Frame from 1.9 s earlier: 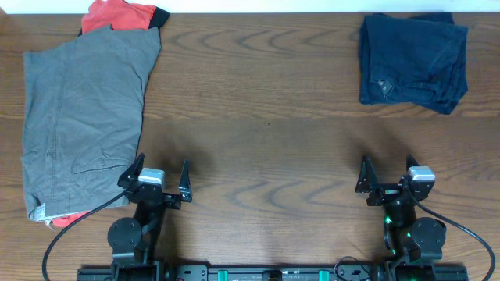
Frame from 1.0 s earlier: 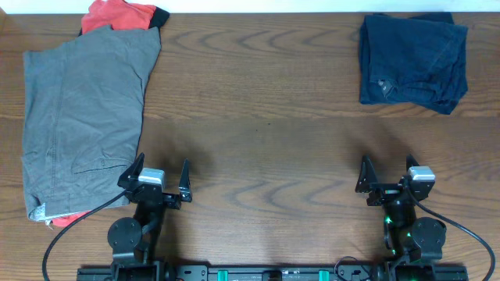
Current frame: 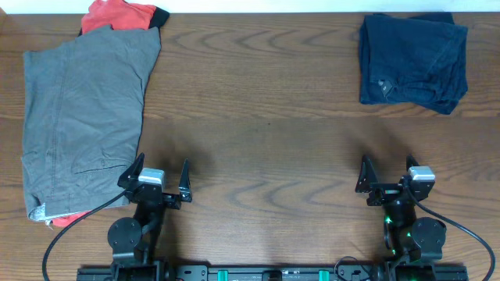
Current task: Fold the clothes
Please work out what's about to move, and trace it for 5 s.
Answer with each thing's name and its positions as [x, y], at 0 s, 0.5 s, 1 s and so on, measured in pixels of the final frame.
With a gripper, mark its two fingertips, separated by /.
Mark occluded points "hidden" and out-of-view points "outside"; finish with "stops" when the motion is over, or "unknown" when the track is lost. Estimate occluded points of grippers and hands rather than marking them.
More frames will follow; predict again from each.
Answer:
robot's left gripper: [146, 153]/[187, 160] [146, 153]/[187, 160] [146, 153]/[187, 160] [145, 152]/[187, 159] [136, 137]/[180, 144] [139, 132]/[181, 137] [139, 123]/[181, 128] [78, 117]/[119, 107] [32, 134]/[69, 118] [45, 148]/[75, 136] [61, 134]/[69, 129]
robot's right gripper: [365, 156]/[405, 155] [366, 155]/[406, 156] [369, 153]/[411, 154] [374, 148]/[418, 145] [369, 148]/[416, 142] [360, 114]/[406, 103] [341, 82]/[379, 72] [338, 86]/[373, 78] [334, 91]/[367, 85] [336, 98]/[368, 94] [338, 98]/[369, 94]

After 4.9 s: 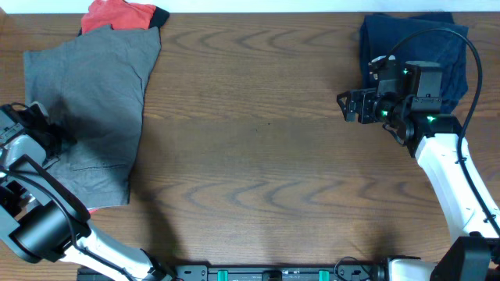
grey shorts: [84, 119] [120, 116] [155, 113] [186, 114] [210, 122] [230, 128] [230, 128] [230, 128] [233, 129] [241, 134] [241, 134]
robot's left gripper: [60, 137]/[71, 130] [59, 103]/[59, 103] [195, 79]/[196, 79] [327, 116]/[329, 117] [328, 124]/[353, 145] [216, 79]/[254, 86] [183, 93]/[220, 93] [180, 95]/[217, 94] stops
robot's right gripper: [337, 98]/[369, 94] [338, 97]/[368, 94] [342, 91]/[369, 90] [389, 77]/[417, 84] [406, 76]/[435, 85] [344, 98]/[372, 94] [266, 131]/[296, 110] [274, 136]/[286, 128] [312, 151]/[312, 151] [314, 184]/[336, 178] [283, 103]/[307, 91]

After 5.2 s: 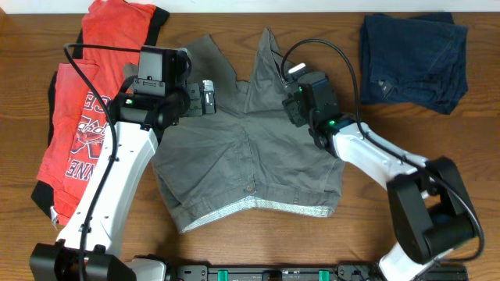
grey shorts: [241, 134] [241, 134] [241, 134] [241, 133] [242, 131] [248, 126] stops
robot's left gripper: [175, 92]/[213, 92] [176, 89]/[214, 89] [176, 89]/[214, 89] [180, 97]/[217, 96] [181, 94]/[217, 94] [181, 92]/[217, 91] [181, 96]/[217, 96] [181, 112]/[216, 116] [177, 112]/[212, 117] [164, 111]/[200, 113] [156, 108]/[192, 110]
robot's right gripper: [290, 99]/[311, 88] [294, 103]/[313, 93] [274, 108]/[294, 95] [299, 99]/[310, 93] [317, 55]/[317, 55] [335, 44]/[372, 40] [300, 71]/[337, 59] [298, 114]/[334, 108] [304, 132]/[340, 129] [293, 143]/[327, 136] [292, 160]/[322, 153]

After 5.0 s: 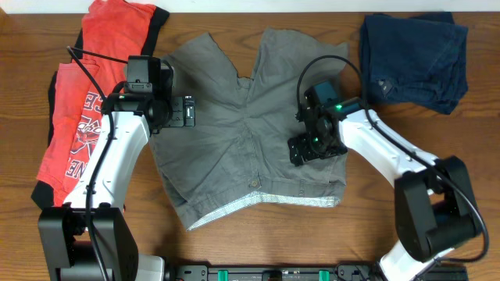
grey shorts: [248, 126] [251, 122] [270, 105] [270, 105] [270, 105] [265, 112] [256, 124] [247, 136] stops
robot's left gripper: [156, 108]/[192, 110] [156, 109]/[192, 111] [164, 113]/[197, 115] [162, 109]/[195, 110] [155, 110]/[188, 106] [170, 113]/[176, 112] [162, 149]/[163, 149] [160, 176]/[161, 175] [153, 159]/[188, 152] [167, 70]/[202, 69] [190, 56]/[221, 55]
robot's right gripper: [292, 160]/[322, 153] [303, 147]/[333, 142] [325, 97]/[353, 96] [322, 90]/[355, 88] [314, 88]/[346, 84] [314, 92]/[338, 89] [314, 95]/[338, 92] stops

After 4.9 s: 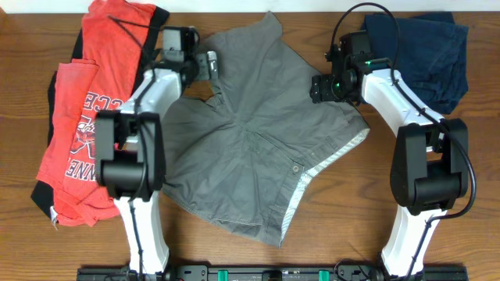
grey shorts: [247, 136] [247, 136] [246, 136] [231, 141] [223, 143] [220, 141] [220, 140] [225, 137] [239, 129] [250, 122] [256, 118]
robot's left gripper: [186, 61]/[217, 59] [196, 63]/[224, 63] [206, 68]/[215, 68] [178, 104]/[178, 104] [155, 124]/[169, 121] [130, 94]/[167, 86] [127, 87]/[165, 78] [127, 87]/[165, 78] [127, 86]/[165, 78] [127, 83]/[165, 74] [122, 77]/[161, 71]
robot's right gripper: [311, 94]/[338, 93] [311, 95]/[338, 94] [311, 95]/[339, 95] [311, 97]/[339, 97] [314, 99]/[337, 99] [324, 89]/[328, 89] [349, 63]/[355, 62] [323, 96]/[333, 94] [332, 82]/[332, 82] [351, 55]/[351, 55] [342, 54]/[378, 50]

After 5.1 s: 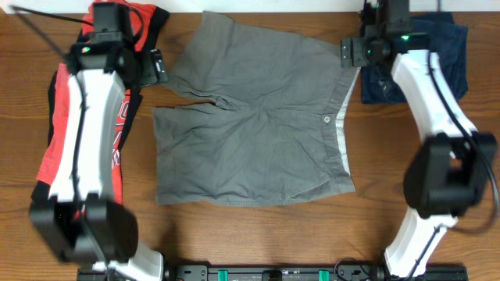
grey shorts: [258, 117] [258, 117] [258, 117] [258, 117] [258, 117] [258, 117] [258, 117] [258, 117] [259, 112] [262, 114] [262, 130]
robot's left gripper: [116, 77]/[157, 69] [113, 119]/[155, 102] [130, 184]/[159, 153] [154, 203]/[174, 171] [160, 205]/[179, 177] [169, 182]/[170, 180] [169, 181]/[170, 181] [169, 181]/[170, 180] [164, 166]/[165, 165] [145, 152]/[146, 152] [141, 153]/[142, 153]
robot's right gripper: [343, 51]/[381, 48] [349, 74]/[392, 81] [337, 125]/[377, 139] [334, 145]/[372, 160] [334, 151]/[371, 165] [336, 165]/[363, 175] [328, 181]/[351, 193] [338, 192]/[338, 192] [352, 170]/[352, 170] [370, 160]/[370, 160] [379, 166]/[379, 166]

